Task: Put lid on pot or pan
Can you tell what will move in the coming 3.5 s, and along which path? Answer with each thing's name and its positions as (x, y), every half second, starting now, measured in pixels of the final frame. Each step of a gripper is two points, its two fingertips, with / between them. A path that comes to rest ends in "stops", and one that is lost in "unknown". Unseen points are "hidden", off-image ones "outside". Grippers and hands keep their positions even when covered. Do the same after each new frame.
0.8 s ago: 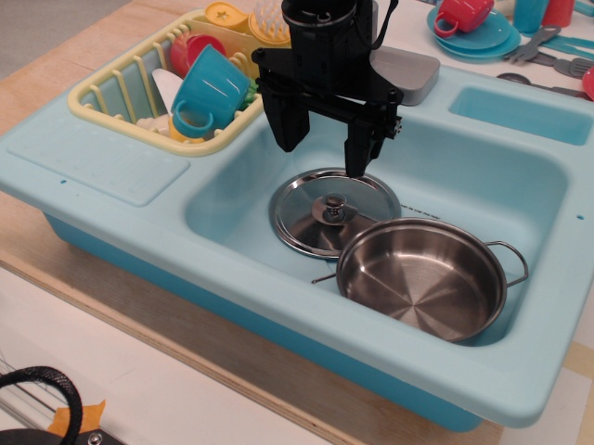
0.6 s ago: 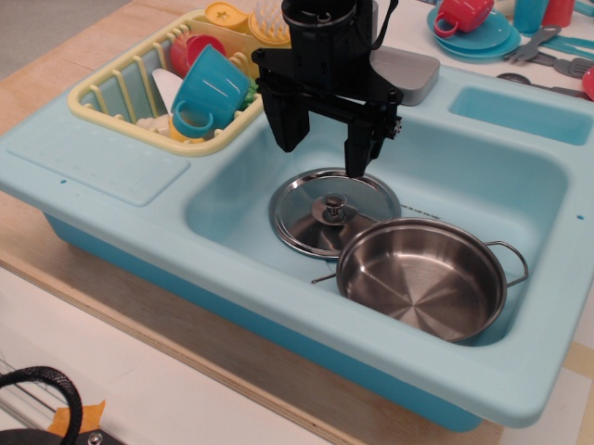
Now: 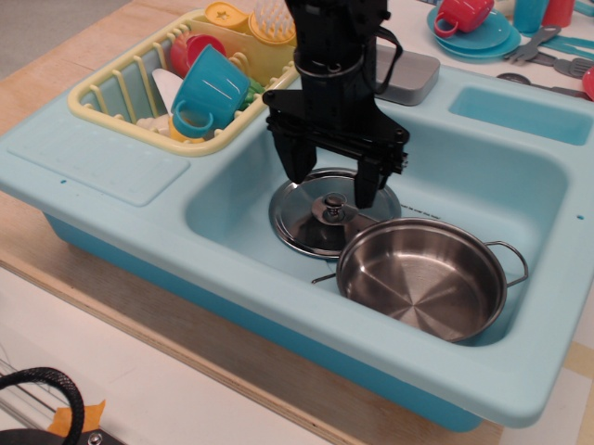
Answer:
round steel lid: (335, 213) (336, 210) (340, 192) (343, 174) (347, 157) (365, 158) (410, 207) (421, 254)
black robot gripper: (298, 182)/(363, 207) (306, 194)/(367, 218) (316, 181)/(364, 199) (326, 169)/(361, 181) (336, 156)/(358, 162) (351, 157)/(377, 163) (394, 203)/(422, 210) (405, 254)/(432, 261)

